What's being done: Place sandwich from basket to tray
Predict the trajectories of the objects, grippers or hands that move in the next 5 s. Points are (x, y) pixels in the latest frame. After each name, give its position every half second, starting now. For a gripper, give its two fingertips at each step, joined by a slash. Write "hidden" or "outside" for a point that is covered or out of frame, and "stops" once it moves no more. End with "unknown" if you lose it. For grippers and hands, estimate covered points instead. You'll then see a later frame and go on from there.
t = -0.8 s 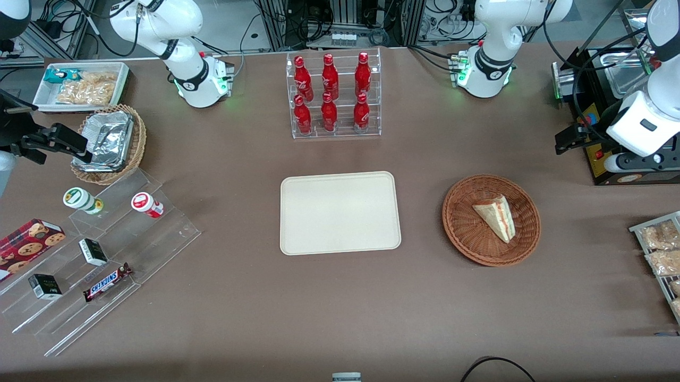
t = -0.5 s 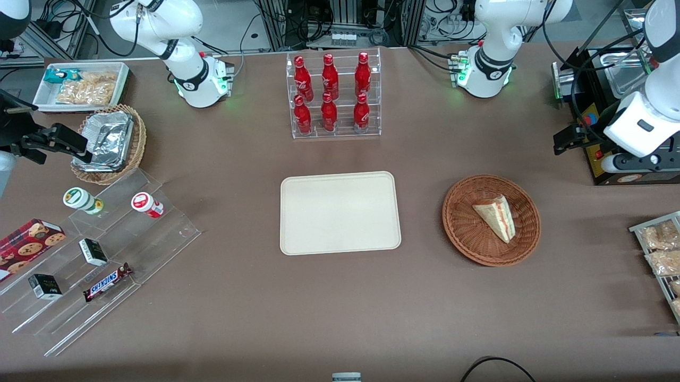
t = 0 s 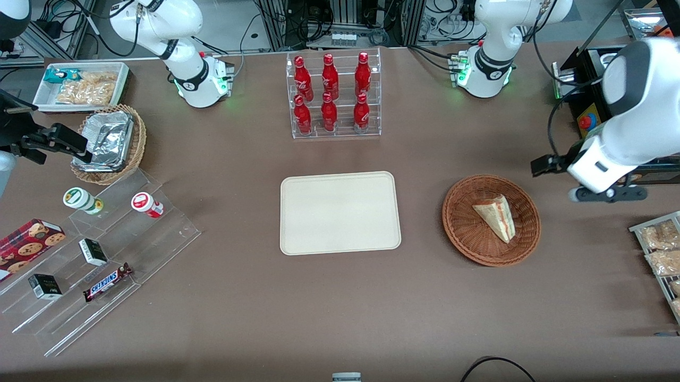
triangular sandwich: (496, 218) (496, 218) (496, 218) (496, 218) (496, 218) (494, 218) (479, 218) (442, 220) (407, 219) (371, 217) (342, 215)
gripper: (536, 173)/(573, 171) (510, 192)/(543, 189) (497, 201)/(523, 189) (492, 210)/(515, 194) (487, 214)/(507, 199) (495, 207)/(500, 203) (484, 206)/(488, 205) (442, 209)/(447, 209) (387, 204)/(392, 203) (351, 201)/(355, 200) (340, 202)/(344, 201)

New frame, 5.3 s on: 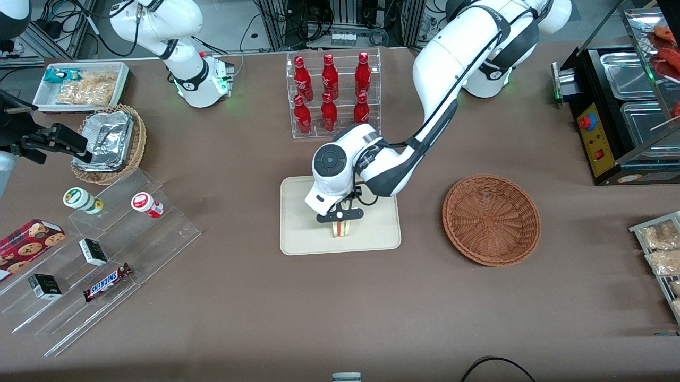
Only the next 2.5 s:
gripper: (338, 202)/(343, 201) (325, 205)/(350, 201) (347, 207)/(377, 198) (396, 212)/(426, 200) (444, 202)/(478, 193) (478, 177)/(514, 171)

